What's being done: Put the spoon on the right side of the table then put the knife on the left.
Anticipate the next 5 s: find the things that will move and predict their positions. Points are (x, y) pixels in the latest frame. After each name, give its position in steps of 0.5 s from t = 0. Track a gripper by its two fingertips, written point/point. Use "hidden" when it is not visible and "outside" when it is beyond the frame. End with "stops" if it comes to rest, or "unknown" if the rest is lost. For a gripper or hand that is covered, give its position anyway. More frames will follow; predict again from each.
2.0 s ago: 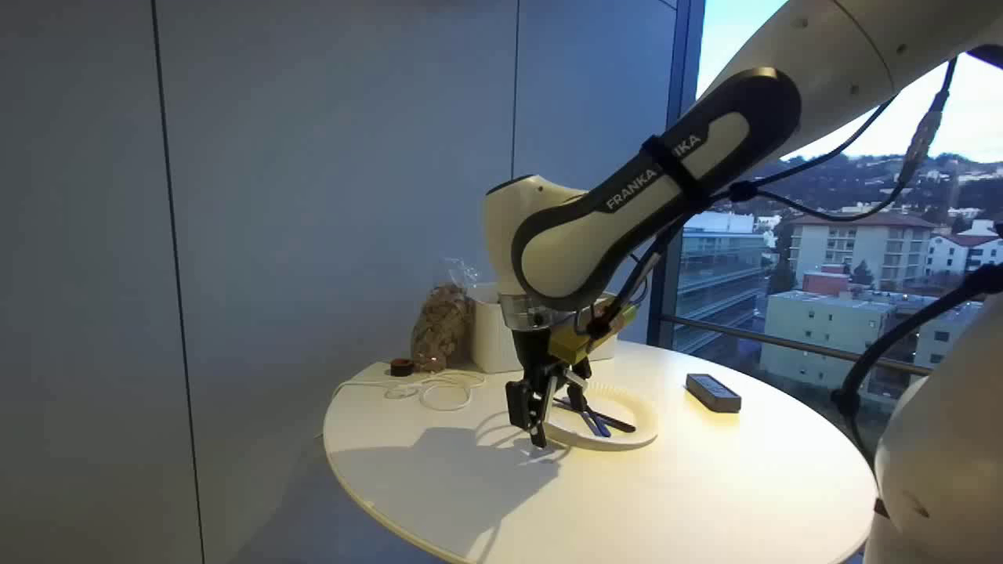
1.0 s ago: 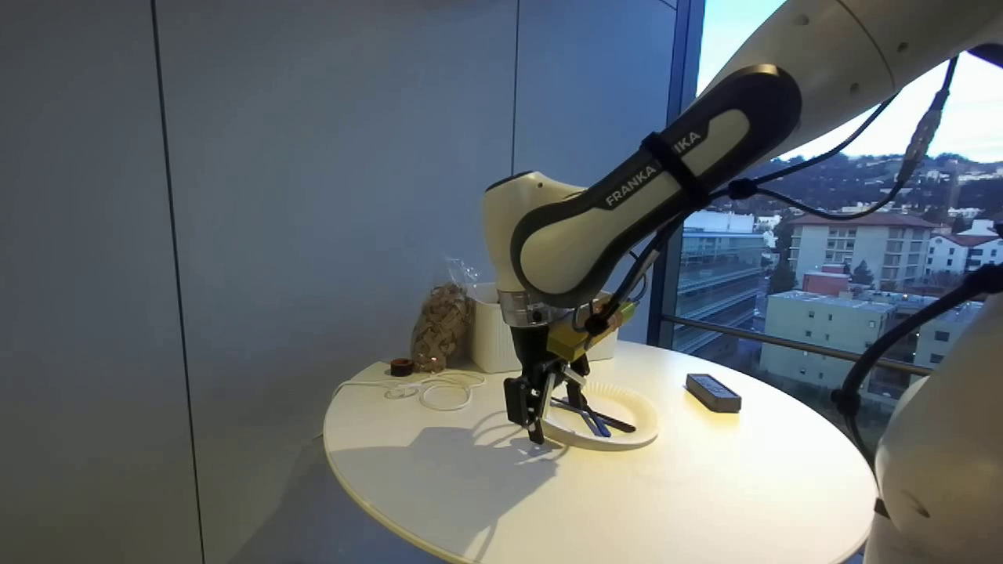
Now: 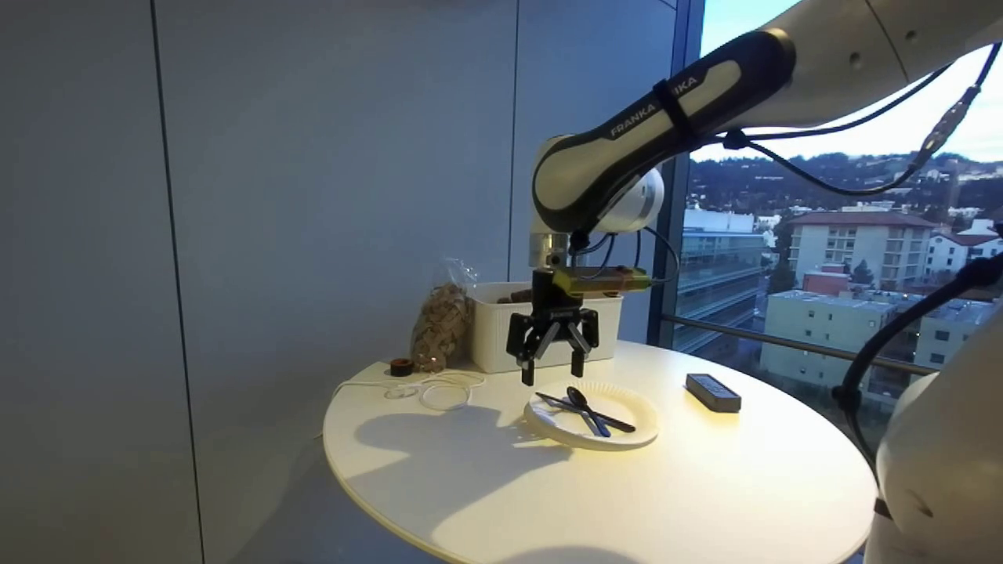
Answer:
black plastic spoon: (588, 410) (588, 410) (588, 410) (585, 413) (574, 412) (567, 408) (572, 395) (580, 380) (597, 399) stops
black plastic knife: (589, 412) (589, 412) (589, 412) (579, 413) (558, 412) (557, 410) (563, 408) stops
gripper: (575, 375)/(530, 384) (583, 408)/(534, 413) (613, 401)/(564, 400) (609, 427)/(560, 428) (584, 432)/(561, 431) (571, 433)/(568, 433) (585, 411)/(582, 412) (603, 379)/(600, 379) (637, 365)/(630, 366) (640, 367)/(611, 382) (610, 378)/(583, 401)

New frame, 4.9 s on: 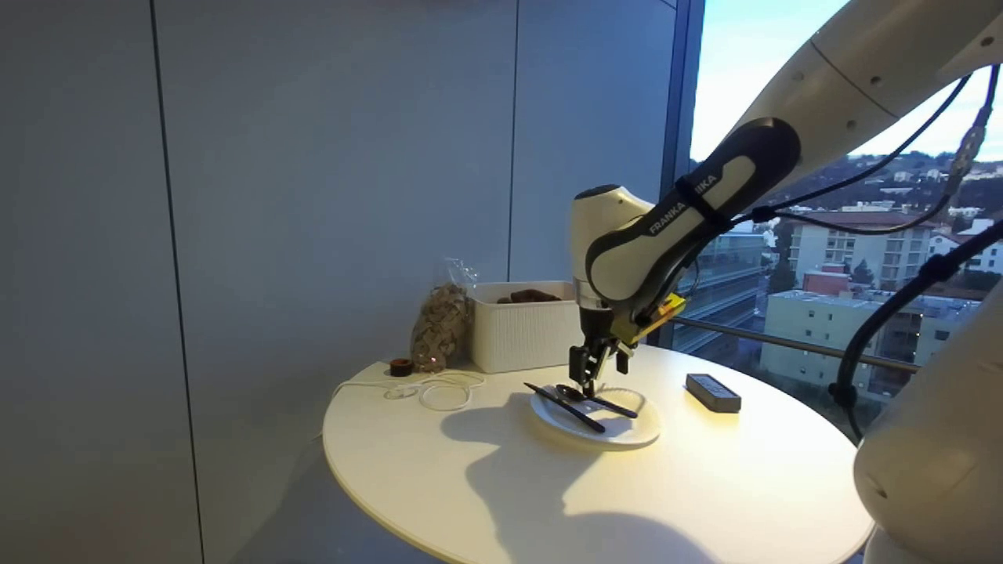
black plastic spoon: (594, 401) (594, 401) (594, 401) (594, 402) (593, 404) (588, 407) (593, 403) (613, 378) (647, 373) (656, 402) (657, 409)
gripper: (620, 373)/(590, 395) (593, 395)/(576, 415) (588, 395)/(574, 413) (589, 395)/(575, 405) (594, 408)/(580, 417) (584, 415)/(579, 419) (584, 415)/(583, 415) (599, 381)/(598, 382) (641, 372)/(638, 373) (668, 389)/(655, 391) (661, 357)/(627, 367)

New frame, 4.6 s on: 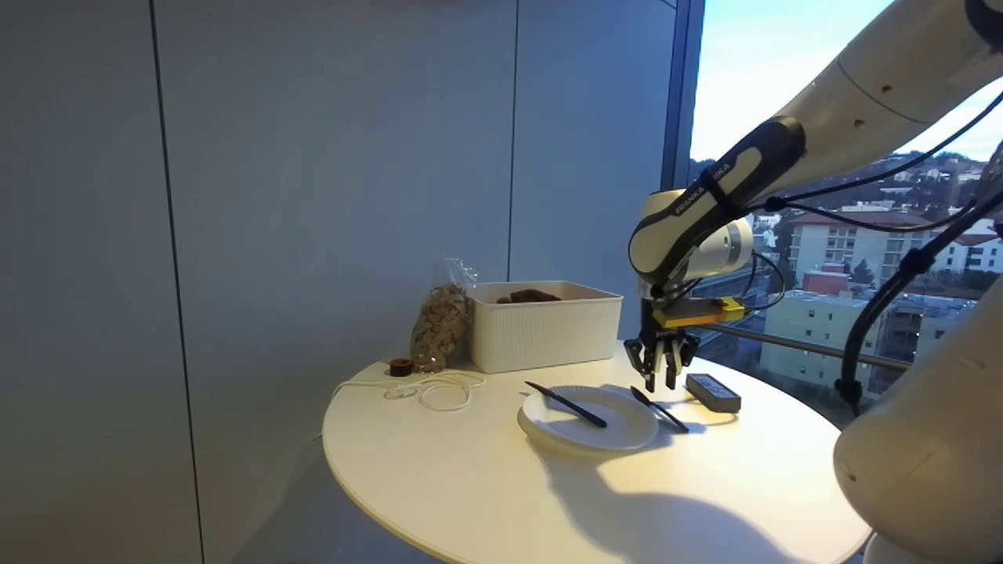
black plastic knife: (567, 404) (567, 404) (567, 404) (567, 405) (566, 405) (561, 409) (558, 408) (560, 397) (514, 416) (481, 450) (476, 457)
gripper: (670, 388)/(652, 391) (654, 352)/(618, 364) (603, 368)/(574, 389) (578, 389)/(554, 413) (565, 398)/(542, 414) (551, 407)/(541, 413) (549, 410)/(545, 412) (553, 396)/(549, 398) (509, 412)/(501, 413) (493, 422)/(467, 427) (550, 363)/(499, 363)

